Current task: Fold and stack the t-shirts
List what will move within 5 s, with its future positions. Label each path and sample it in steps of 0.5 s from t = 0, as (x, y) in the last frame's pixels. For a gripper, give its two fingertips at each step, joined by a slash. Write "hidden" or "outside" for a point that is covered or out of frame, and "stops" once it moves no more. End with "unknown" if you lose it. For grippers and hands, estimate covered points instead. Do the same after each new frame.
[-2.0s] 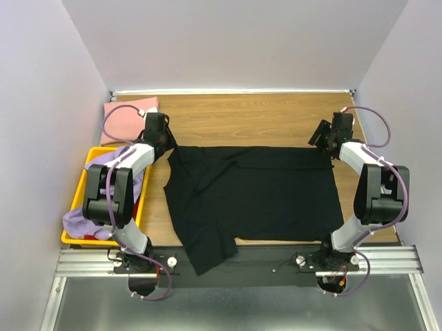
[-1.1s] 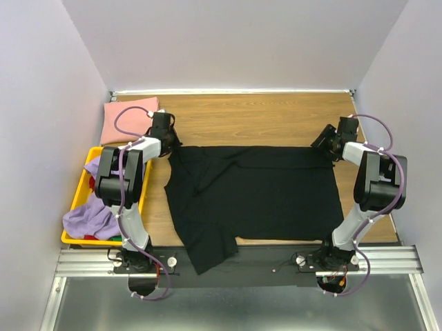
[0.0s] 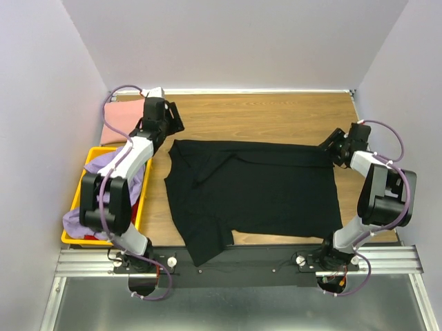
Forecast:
robot's left gripper: (167, 127)/(182, 123) (172, 153)/(190, 151) (195, 149)/(212, 151) (210, 151)/(225, 153) (222, 157)/(228, 158) (234, 171)/(242, 173) (220, 168)/(233, 169) (193, 181)/(201, 179) (192, 184)/(200, 182) stops
robot's right gripper: (318, 148)/(328, 156) (316, 159)/(326, 167) (316, 156)/(326, 165) (312, 155)/(322, 164) (311, 156)/(322, 165) (310, 156)/(320, 165) (280, 155)/(289, 160) (245, 169)/(247, 171) (233, 172)/(236, 174) (235, 174)/(238, 175) (236, 175)/(236, 175)

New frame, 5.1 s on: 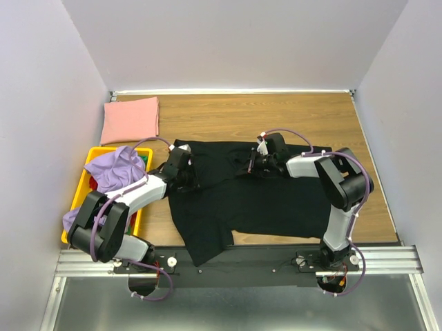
black t-shirt: (247, 192) (247, 192) (247, 192) (247, 192) (247, 192) (247, 192) (250, 187) (257, 179) (261, 177) stops
robot's left gripper: (195, 187)/(202, 186) (197, 189)/(202, 188) (202, 188)/(202, 188) (206, 191)/(206, 191) (188, 178)/(201, 173) (182, 144)/(184, 143) (178, 143)/(178, 143) (173, 133)/(177, 132) (170, 127)/(183, 124) (193, 152)/(202, 150) (207, 138)/(213, 137)
robot's right gripper: (236, 175)/(236, 175) (236, 173)/(236, 173) (236, 172)/(236, 172) (239, 173)/(239, 173) (246, 159)/(253, 162) (303, 144)/(308, 148) (320, 150)/(324, 155) (329, 137)/(334, 142) (328, 135)/(337, 143) (307, 152)/(318, 159) (299, 164)/(311, 170)

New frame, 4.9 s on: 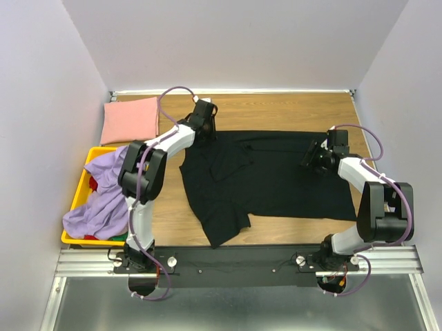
robot's left gripper: (207, 138)/(213, 137) (198, 132)/(203, 132) (176, 130)/(190, 127) (174, 183)/(187, 181) (177, 196)/(189, 194) (188, 194)/(188, 194) (188, 193)/(188, 193) (189, 190)/(189, 190) stops
robot's right gripper: (299, 164)/(310, 170) (300, 162)/(312, 168) (303, 163)/(316, 170) (306, 159)/(321, 166) (305, 163)/(319, 169) (304, 165)/(319, 171) (326, 178)/(344, 193) (342, 204)/(349, 223) (349, 206)/(352, 223) (348, 211)/(350, 224) (350, 214)/(350, 214)

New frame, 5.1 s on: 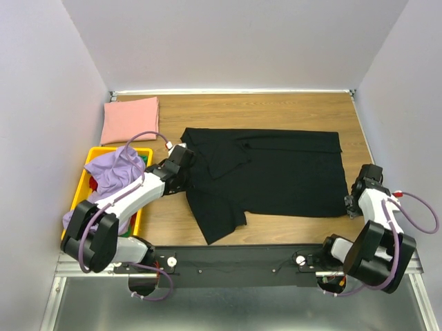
black t-shirt: (258, 176) (258, 170) (256, 164) (254, 161) (252, 158) (251, 156) (251, 156) (250, 155) (250, 154) stops
robot's left gripper: (188, 187)/(188, 187) (184, 178)/(184, 178) (183, 172)/(183, 172) (183, 163)/(183, 163) (182, 160)/(182, 160) (182, 154)/(182, 154) (182, 155)/(182, 155) (180, 154)/(180, 154) (179, 154)/(179, 154) (180, 148)/(180, 148) (183, 141)/(183, 141)
robot's right gripper: (351, 213)/(351, 213) (357, 199)/(357, 199) (352, 184)/(352, 184) (347, 173)/(347, 173) (345, 173)/(345, 173) (345, 168)/(345, 168) (342, 169)/(342, 169) (339, 165)/(339, 165) (335, 162)/(341, 167) (296, 143)/(314, 150) (250, 165)/(265, 165)

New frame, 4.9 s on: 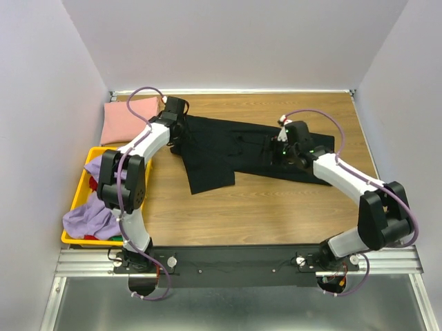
robot's left gripper: (182, 140)/(182, 140) (178, 138)/(187, 136) (168, 138)/(181, 135) (173, 164)/(182, 162) (173, 166)/(182, 165) (174, 166)/(185, 164) (162, 150)/(174, 148) (149, 151)/(163, 148) stops
robot's right gripper: (257, 161)/(272, 161) (231, 178)/(244, 177) (227, 181)/(232, 181) (223, 155)/(223, 155) (237, 137)/(242, 138) (239, 142)/(249, 144) (224, 176)/(232, 179) (221, 172)/(229, 177) (224, 173)/(224, 173) (212, 146)/(212, 146) (213, 126)/(213, 126)

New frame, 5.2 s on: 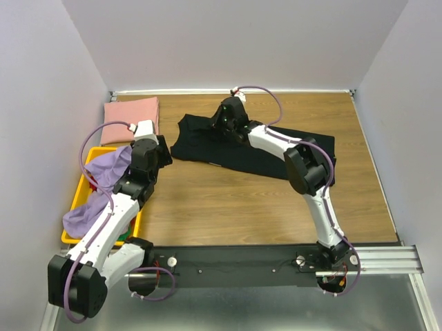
black t-shirt: (253, 148) (253, 148) (253, 149) (253, 149) (253, 149) (253, 149) (254, 154) (256, 166) (257, 172) stops
robot's left gripper: (153, 151)/(166, 149) (158, 155)/(173, 153) (163, 154)/(176, 150) (165, 153)/(178, 150) (168, 154)/(176, 152) (171, 153)/(175, 152) (172, 159)/(172, 159) (172, 188)/(172, 188) (162, 183)/(176, 174) (187, 147)/(202, 146) (194, 144)/(208, 145)
robot's right gripper: (209, 122)/(212, 123) (214, 117)/(229, 120) (306, 149)/(319, 161) (330, 169)/(341, 187) (325, 172)/(332, 185) (325, 175)/(330, 183) (331, 183)/(331, 183) (342, 192)/(342, 193) (342, 165)/(354, 182) (265, 143)/(275, 147) (236, 150)/(240, 151)

